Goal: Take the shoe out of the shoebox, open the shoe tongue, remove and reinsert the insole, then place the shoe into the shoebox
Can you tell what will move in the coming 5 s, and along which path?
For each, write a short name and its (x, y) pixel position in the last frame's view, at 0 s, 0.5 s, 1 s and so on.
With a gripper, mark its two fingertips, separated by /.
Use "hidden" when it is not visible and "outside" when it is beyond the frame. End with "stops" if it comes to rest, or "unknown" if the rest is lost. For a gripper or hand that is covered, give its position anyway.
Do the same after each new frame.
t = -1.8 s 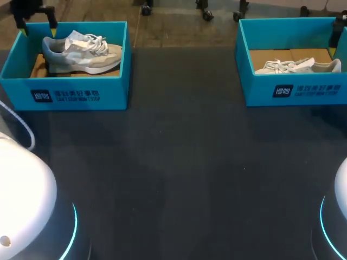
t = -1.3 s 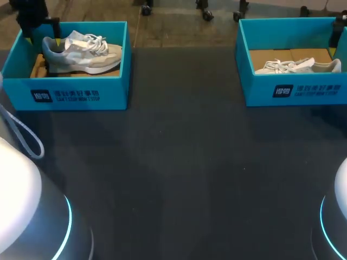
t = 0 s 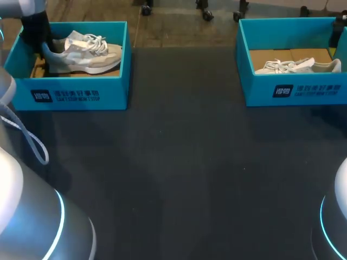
white and beige sneaker: (82, 55) (79, 44) (76, 34) (72, 24) (69, 13) (72, 18) (88, 36) (110, 60) (128, 86) (161, 136) (179, 159)
robot's left gripper: (52, 59)/(43, 59) (47, 59)/(42, 59) (41, 47)/(36, 47) (35, 29)/(30, 29) (28, 18)/(22, 19) (25, 22)/(19, 23) (40, 42)/(33, 43) (64, 72)/(57, 72) (74, 90)/(67, 90) (113, 135)/(107, 134) (118, 138)/(112, 137)

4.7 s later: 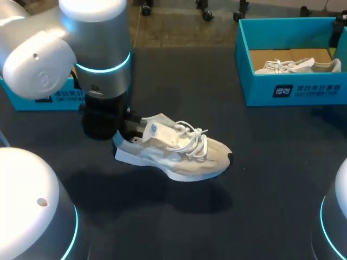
white and beige sneaker: (172, 150) (183, 165) (200, 173) (213, 179) (216, 180) stops
robot's left gripper: (117, 138)/(111, 137) (128, 148)/(122, 147) (150, 162)/(144, 161) (164, 168)/(158, 166) (167, 171)/(161, 170) (184, 171)/(157, 169) (176, 157)/(144, 162) (152, 147)/(121, 159) (135, 143)/(110, 164) (134, 147)/(116, 169) (122, 154)/(107, 175)

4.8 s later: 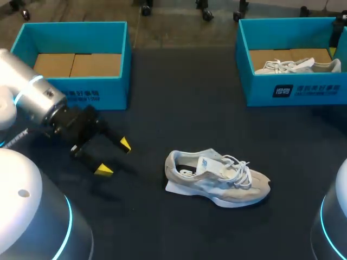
robot's left gripper: (128, 153)/(112, 173) (116, 156)/(101, 177) (121, 158)/(113, 180) (122, 163)/(116, 186) (140, 159)/(136, 181) (148, 157)/(144, 179) (164, 156)/(160, 178) (171, 158)/(166, 180) (176, 161)/(171, 183) (182, 163)/(177, 185) (187, 164)/(182, 186)

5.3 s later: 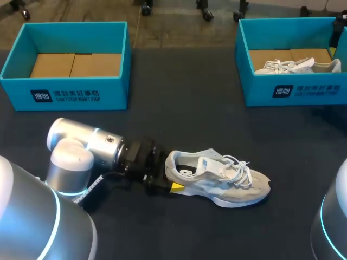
white and beige sneaker: (216, 180) (217, 179) (215, 172) (213, 171) stops
robot's right gripper: (334, 56)/outside (334, 56)/outside (334, 56)/outside (334, 56)/outside (334, 56)/outside (334, 56)/outside (298, 63)/(331, 65) (293, 71)/(326, 74) (249, 102)/(283, 106) (244, 104)/(277, 108) (194, 129)/(227, 133)

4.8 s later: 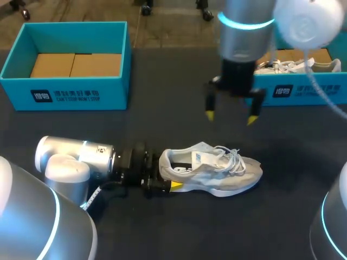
robot's right gripper: (215, 119)/(248, 122) (187, 129)/(219, 132) (180, 149)/(211, 148) (185, 154)/(216, 151) (187, 158)/(217, 154) (189, 162)/(218, 157) (196, 162)/(225, 158) (215, 155)/(227, 155) (225, 153)/(226, 153) (242, 146)/(243, 146) (250, 155)/(251, 155)

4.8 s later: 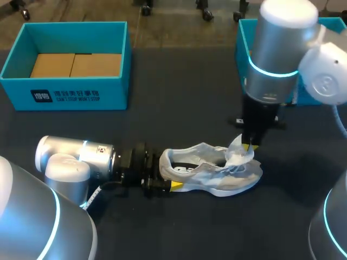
robot's right gripper: (247, 150)/(248, 150) (249, 158)/(250, 158) (239, 146)/(263, 152) (215, 122)/(244, 120) (204, 123)/(209, 120) (203, 128)/(203, 128) (191, 135)/(191, 135) (186, 146)/(186, 146) (183, 157)/(183, 157) (189, 162)/(189, 162) (204, 165)/(204, 165)

